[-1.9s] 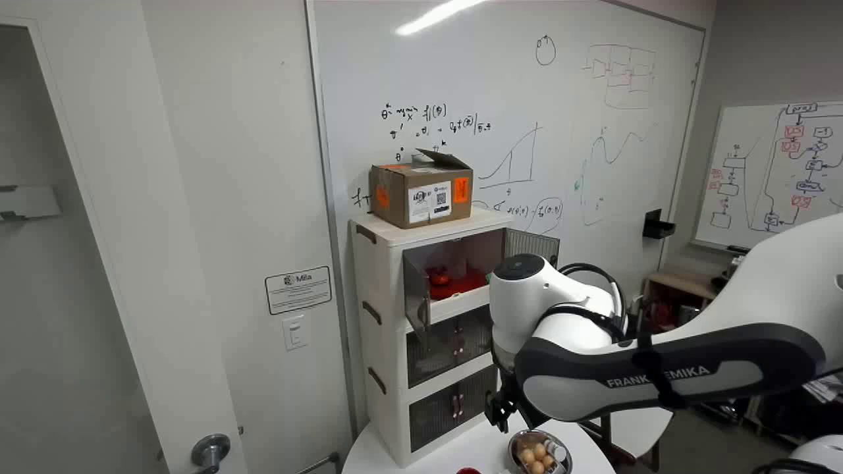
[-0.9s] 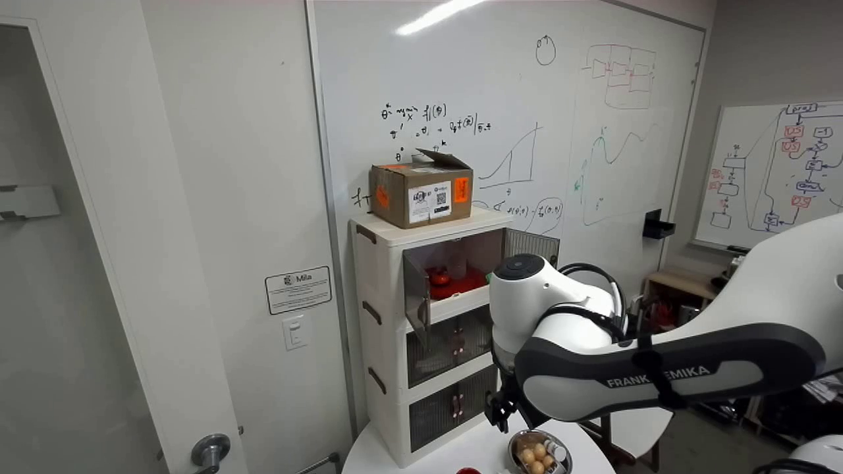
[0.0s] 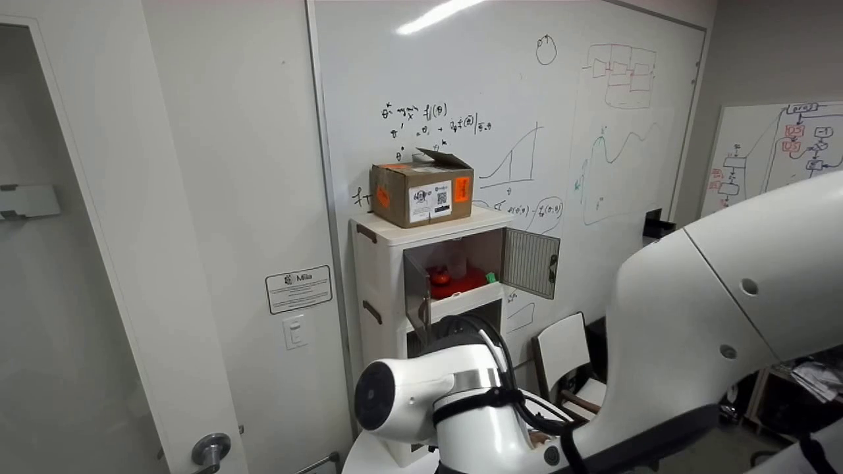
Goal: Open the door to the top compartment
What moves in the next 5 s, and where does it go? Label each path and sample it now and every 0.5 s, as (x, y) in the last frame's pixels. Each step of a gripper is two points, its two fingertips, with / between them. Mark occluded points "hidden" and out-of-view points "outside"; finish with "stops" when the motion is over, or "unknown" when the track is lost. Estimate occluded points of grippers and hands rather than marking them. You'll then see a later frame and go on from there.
gripper: (508, 407)/(469, 429) (548, 414)/(511, 428) (548, 420)/(511, 429) (548, 417)/(512, 422) (533, 410)/(498, 407) (510, 397)/(480, 390) (501, 387)/(473, 378) (499, 387)/(472, 378) (499, 387)/(472, 378) (498, 383)/(471, 376) (493, 344)/(467, 344)

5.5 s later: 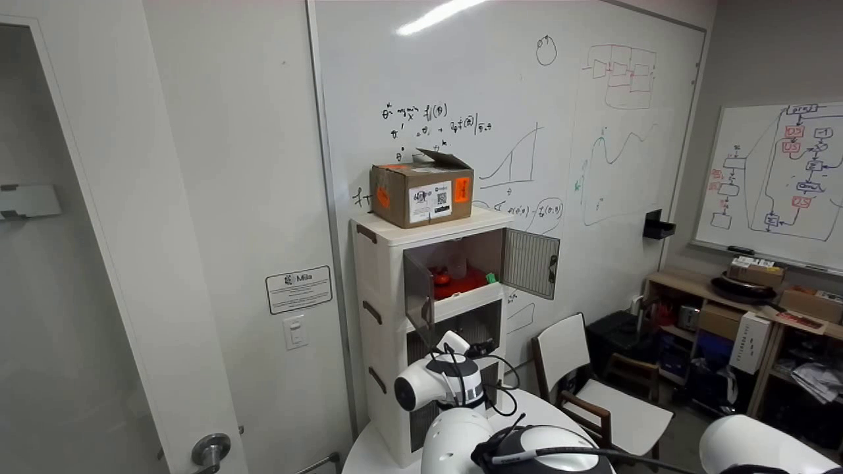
gripper: (489, 341)/(464, 346) (492, 350)/(468, 356) (497, 350)/(474, 356) (490, 339)/(467, 344) (475, 338)/(452, 342) (471, 343)/(452, 347) (461, 344)/(454, 345) (456, 344)/(456, 344) (455, 345)/(454, 345) (459, 354)/(459, 354) (448, 360)/(434, 362)

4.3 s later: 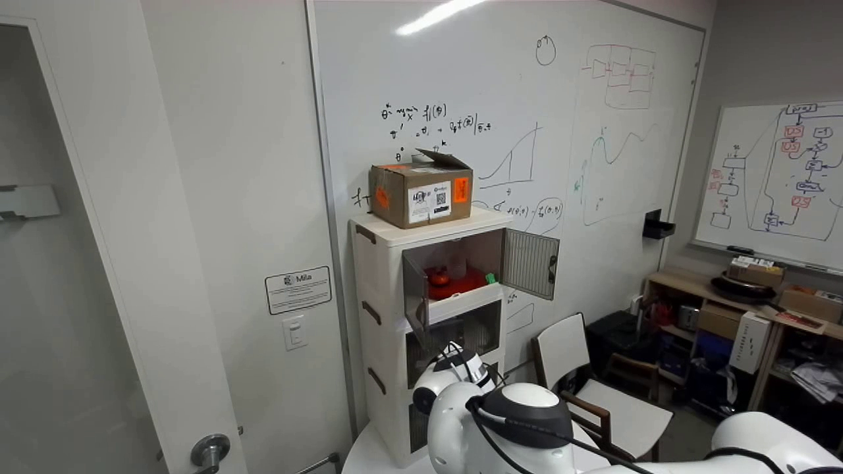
gripper: (457, 351)/(457, 351) (454, 359)/(446, 360) (441, 360)/(418, 365) (436, 350)/(411, 366) (445, 347)/(424, 368) (456, 324)/(439, 348) (466, 307)/(452, 330) (463, 321)/(451, 345) (472, 326)/(461, 350) (473, 323)/(461, 345) (467, 329)/(454, 350)

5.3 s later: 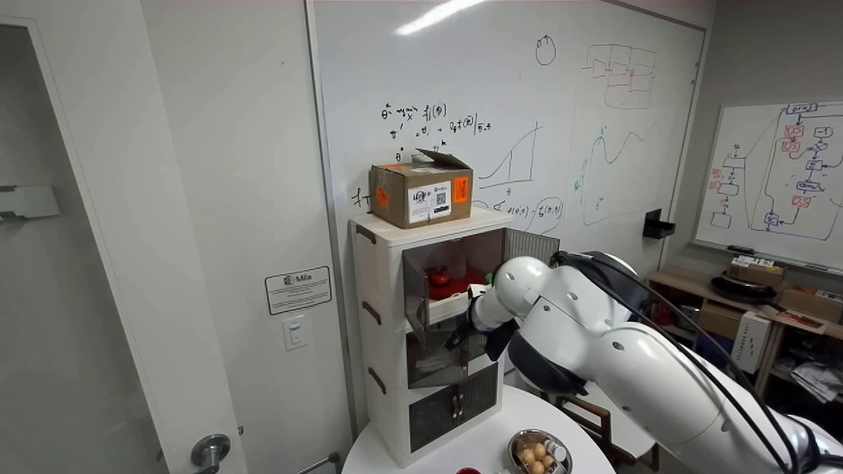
tinted cabinet door (middle tier): (436, 358) (435, 363) (429, 369) (423, 374) stops
gripper: (460, 330)/(445, 349) (446, 333)/(428, 350) (436, 343)/(415, 357) (440, 349)/(416, 359) (436, 349)/(411, 355) (440, 342)/(416, 340) (450, 326)/(425, 321) (492, 316)/(465, 322) (514, 299)/(492, 316) (515, 307)/(495, 326) (513, 353)/(497, 376)

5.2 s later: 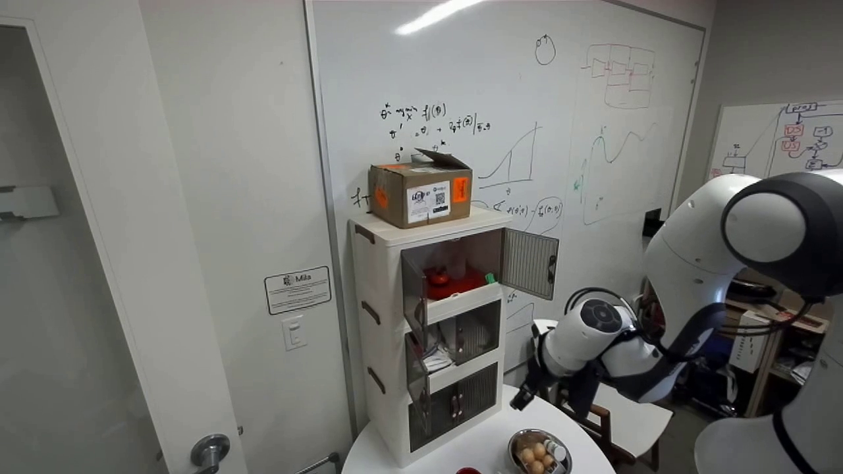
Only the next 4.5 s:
gripper: (527, 381)/(513, 407) (549, 436)/(544, 469) (544, 456)/outside (542, 461)/outside (538, 447)/(531, 471) (540, 402)/(524, 419) (548, 373)/(525, 390) (575, 358)/(546, 376) stops

